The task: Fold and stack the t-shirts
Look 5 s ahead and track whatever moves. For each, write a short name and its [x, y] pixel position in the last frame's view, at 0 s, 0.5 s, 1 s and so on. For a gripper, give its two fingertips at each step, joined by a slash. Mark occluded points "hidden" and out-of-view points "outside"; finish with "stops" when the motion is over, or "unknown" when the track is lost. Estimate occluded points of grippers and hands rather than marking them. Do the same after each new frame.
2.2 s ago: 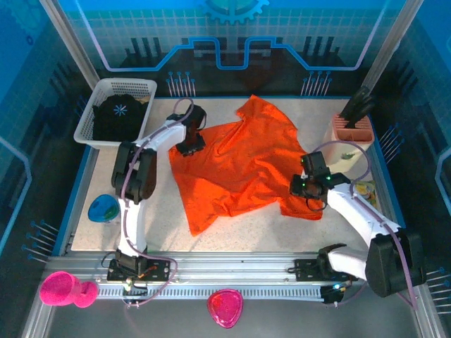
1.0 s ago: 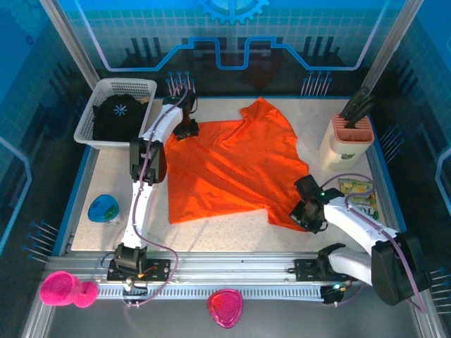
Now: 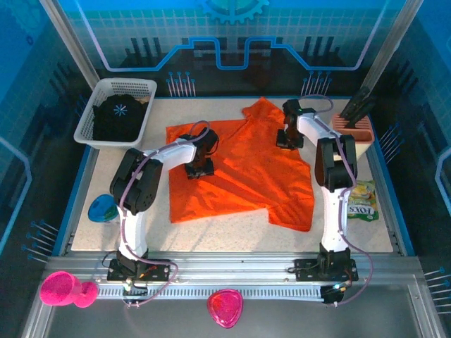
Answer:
orange t-shirt: [242, 167] [245, 174] stops
robot's left gripper: [196, 177]/[207, 175] [196, 180]/[207, 178] [193, 143]/[209, 140] [172, 125]/[183, 123] [169, 136]/[180, 134] [171, 134]/[180, 133] [172, 130]/[181, 129] [175, 133]/[177, 132] [178, 136]/[178, 136] [181, 124]/[181, 124] [182, 127]/[182, 127]
robot's right gripper: [284, 150]/[285, 150] [291, 162]/[291, 163] [293, 153]/[293, 153] [288, 171]/[290, 171] [287, 171]/[289, 171] [286, 172]/[288, 173] [284, 173]/[286, 174] [283, 175]/[284, 175] [284, 139]/[293, 141] [285, 131]/[295, 131] [292, 135]/[293, 135]

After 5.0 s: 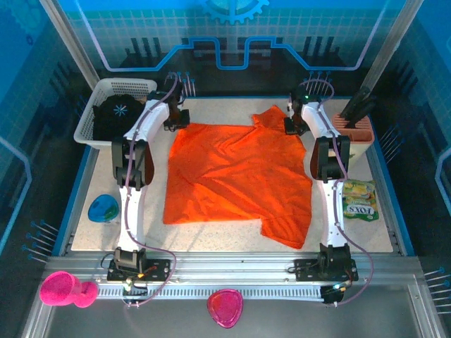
orange t-shirt: [243, 174] [241, 177] [239, 180] [239, 180] [239, 180] [239, 180] [239, 180] [249, 185] [260, 190] [266, 192] [257, 181]
robot's left gripper: [182, 127]/[182, 127] [182, 134]/[182, 134] [182, 134]/[182, 134] [182, 137]/[182, 137] [182, 137]/[182, 137] [182, 137]/[182, 137] [181, 135]/[182, 135] [168, 99]/[168, 99] [131, 114]/[132, 114] [104, 135]/[104, 135] [146, 108]/[146, 108]
robot's right gripper: [292, 135]/[293, 135] [286, 139]/[286, 139] [259, 161]/[268, 161] [285, 142]/[299, 147] [280, 139]/[291, 145] [284, 138]/[288, 141] [286, 136]/[286, 137] [308, 89]/[309, 89] [364, 120]/[365, 119] [412, 136]/[413, 136] [311, 85]/[312, 85]

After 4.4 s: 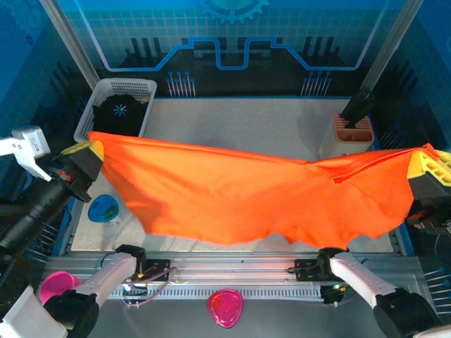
orange t-shirt: [268, 194] [259, 183] [250, 173] [242, 162] [241, 163] [239, 168] [238, 171] stops
robot's left gripper: [100, 140]/[100, 140] [135, 110]/[136, 110] [172, 114]/[172, 114] [180, 111]/[180, 111] [178, 122]/[178, 122] [176, 121]/[176, 121] [176, 128]/[176, 128] [174, 134]/[174, 134] [171, 132]/[174, 132] [164, 121]/[179, 118] [172, 117]/[183, 115]
robot's right gripper: [416, 144]/[417, 143] [331, 89]/[331, 89] [289, 98]/[289, 98] [289, 100]/[290, 100] [290, 106]/[290, 106] [289, 125]/[290, 125] [285, 142]/[285, 142] [287, 150]/[288, 150] [284, 155]/[285, 155] [282, 156]/[294, 159] [281, 139]/[286, 141]

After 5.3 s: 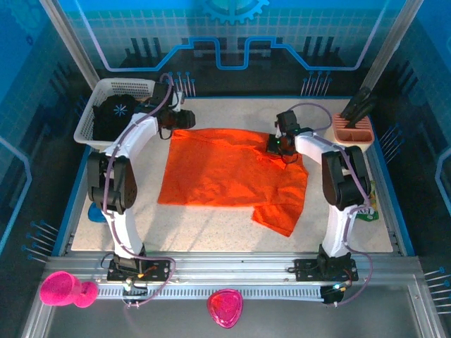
robot's left gripper: [181, 123]/[192, 121] [175, 128]/[185, 126] [152, 170]/[164, 164] [150, 211]/[159, 203] [156, 208]/[165, 199] [159, 207]/[165, 202] [162, 203]/[162, 203] [164, 200]/[164, 200] [165, 199]/[165, 199] [168, 193]/[169, 193] [172, 185]/[172, 185]
robot's right gripper: [270, 149]/[271, 149] [259, 162]/[260, 162] [261, 144]/[265, 144] [265, 144]/[271, 144] [265, 150]/[272, 149] [266, 150]/[273, 150] [269, 153]/[278, 151] [269, 168]/[281, 153] [283, 237]/[281, 220] [289, 241]/[287, 227] [287, 239]/[284, 227]

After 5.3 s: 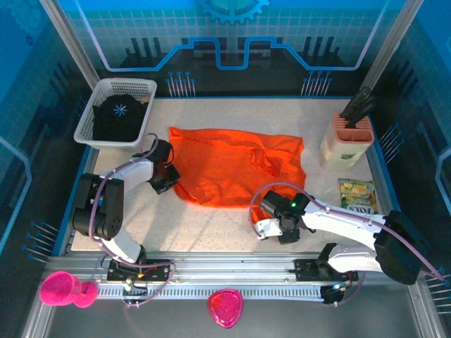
orange t-shirt: [238, 175] [238, 175] [239, 175] [237, 171] [235, 166] [233, 162] [232, 159] stops
robot's left gripper: [173, 185]/[173, 185] [172, 184]/[173, 184] [172, 182]/[172, 182] [167, 184]/[167, 184] [165, 179]/[166, 179] [163, 170]/[163, 169] [165, 162]/[165, 162] [158, 164]/[171, 157] [157, 147]/[180, 138] [188, 116]/[188, 116] [195, 139]/[195, 139]
robot's right gripper: [285, 238]/[283, 226] [285, 241]/[282, 232] [282, 232]/[282, 231] [281, 205]/[281, 204] [280, 177]/[281, 177] [282, 160]/[282, 159] [282, 155]/[282, 155] [282, 151]/[282, 150] [284, 142]/[296, 135] [290, 169]/[291, 169] [291, 184]/[292, 184]

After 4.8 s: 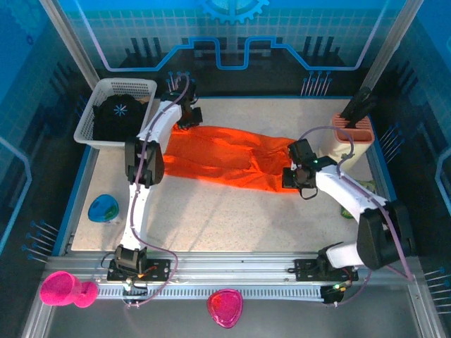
orange t-shirt: [232, 158] [230, 159] [226, 158] [227, 163] [227, 169] [227, 169] [232, 167] [235, 165] [235, 165] [238, 164] [239, 163]
robot's left gripper: [194, 125]/[194, 125] [193, 143]/[193, 143] [192, 166]/[192, 166] [202, 183]/[203, 183] [186, 167]/[188, 166] [181, 186]/[182, 186] [177, 205]/[178, 204] [186, 208]/[189, 207] [195, 196]/[197, 195] [206, 201]/[208, 200] [214, 208]/[218, 207]
robot's right gripper: [290, 182]/[290, 182] [289, 178]/[290, 178] [280, 151]/[280, 151] [275, 128]/[275, 128] [278, 132]/[278, 132] [264, 144]/[265, 144] [262, 137]/[262, 137] [264, 127]/[264, 127] [266, 124]/[266, 124] [258, 163]/[258, 164] [260, 156]/[260, 156]

